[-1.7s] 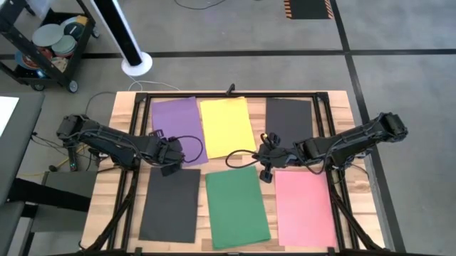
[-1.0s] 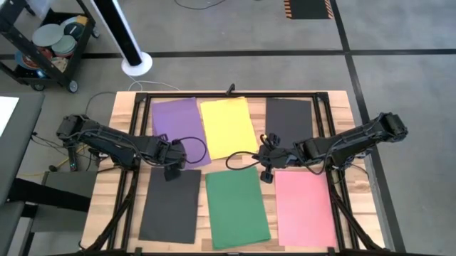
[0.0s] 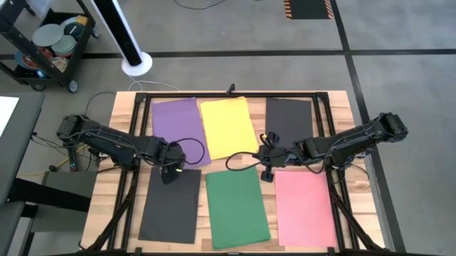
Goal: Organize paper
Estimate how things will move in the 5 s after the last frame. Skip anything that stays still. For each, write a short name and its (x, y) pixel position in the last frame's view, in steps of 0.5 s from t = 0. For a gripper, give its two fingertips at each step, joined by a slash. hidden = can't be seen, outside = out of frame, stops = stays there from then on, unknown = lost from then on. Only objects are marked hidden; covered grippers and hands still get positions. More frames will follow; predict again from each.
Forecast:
robot's left gripper: (168, 158)/(172, 166) (172, 157)/(175, 165) (183, 168)/(184, 168) (184, 166)/(184, 166) (175, 160)/(175, 160) (168, 157)/(168, 157) (164, 170)/(164, 170) (157, 163)/(157, 163) (158, 165)/(158, 165) (157, 160)/(157, 160) (166, 172)/(166, 172)

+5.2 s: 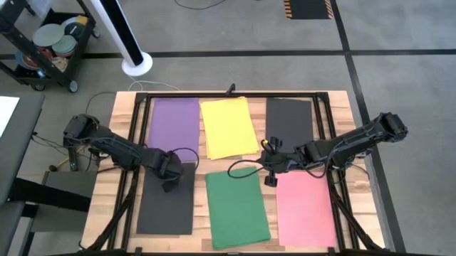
black paper: (167, 198) (168, 202) (169, 206) stops
robot's left gripper: (166, 174)/(166, 174) (168, 181)/(168, 181) (166, 168)/(166, 168) (158, 157)/(158, 157) (181, 155)/(181, 155) (202, 136)/(202, 136) (207, 136)/(207, 136) (204, 132)/(204, 132) (201, 128)/(201, 128) (198, 127)/(198, 127) (196, 126)/(196, 126)

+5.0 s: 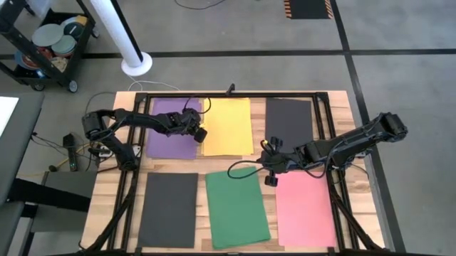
robot's left gripper: (196, 126)/(196, 126) (199, 125)/(199, 125) (203, 131)/(203, 131) (201, 131)/(201, 131) (198, 129)/(198, 129) (201, 129)/(201, 129) (208, 130)/(208, 130) (199, 147)/(199, 147) (207, 146)/(207, 146) (219, 158)/(219, 158) (215, 158)/(215, 158)
robot's right gripper: (257, 161)/(257, 161) (257, 161)/(257, 161) (257, 161)/(257, 161) (257, 161)/(257, 161) (257, 161)/(257, 161) (257, 161)/(257, 161) (257, 161)/(257, 161) (257, 161)/(257, 161) (263, 159)/(263, 159) (266, 157)/(266, 157) (268, 153)/(270, 147)

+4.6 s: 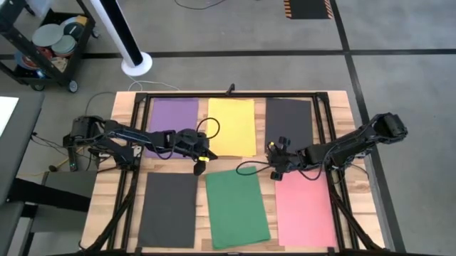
black paper: (289, 128) (290, 128) (291, 127) (291, 127) (292, 127) (293, 127) (291, 129) (287, 138) (286, 151) (280, 153) (275, 152)
robot's left gripper: (218, 158)/(218, 158) (215, 159)/(215, 159) (214, 159)/(214, 159) (214, 159)/(214, 159) (213, 159)/(213, 159) (212, 159)/(212, 159) (212, 159)/(212, 159) (212, 161)/(212, 161) (212, 164)/(212, 164) (224, 165)/(224, 165) (233, 158)/(232, 164)
robot's right gripper: (266, 156)/(267, 155) (268, 152)/(270, 145) (268, 151)/(269, 148) (268, 152)/(268, 152) (268, 154)/(269, 150) (270, 152)/(270, 150) (269, 152)/(269, 152) (271, 155)/(271, 155) (283, 175)/(283, 175) (268, 167)/(268, 167) (264, 165)/(264, 165)

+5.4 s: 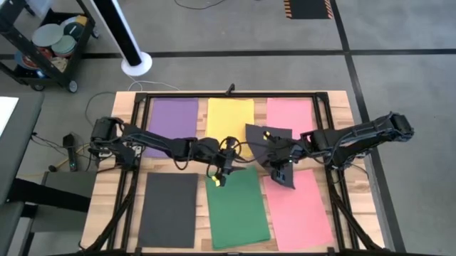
black paper: (271, 154) (270, 154) (269, 154) (267, 155) (266, 156) (258, 155) (238, 157) (214, 166) (194, 173) (188, 173) (181, 175)
robot's left gripper: (245, 160)/(244, 166) (253, 161)/(251, 168) (255, 160)/(253, 166) (258, 161)/(256, 167) (257, 161)/(256, 164) (253, 166)/(253, 166) (237, 173)/(237, 173) (203, 182)/(203, 182) (187, 195)/(187, 195) (182, 194)/(182, 194) (170, 202)/(170, 202)

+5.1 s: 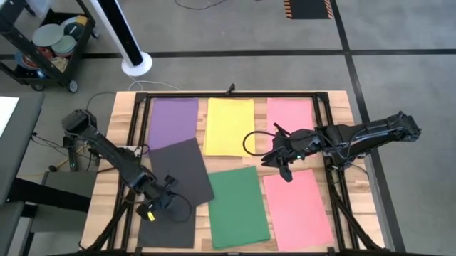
black paper: (170, 210) (162, 216) stops
black paper: (180, 175) (171, 187) (163, 195) (160, 198) stops
robot's left gripper: (168, 202)/(168, 202) (157, 212)/(157, 212) (147, 221)/(147, 221) (140, 223)/(140, 223) (140, 224)/(137, 229) (140, 228)/(137, 236) (168, 189)/(168, 189) (180, 155)/(181, 155) stops

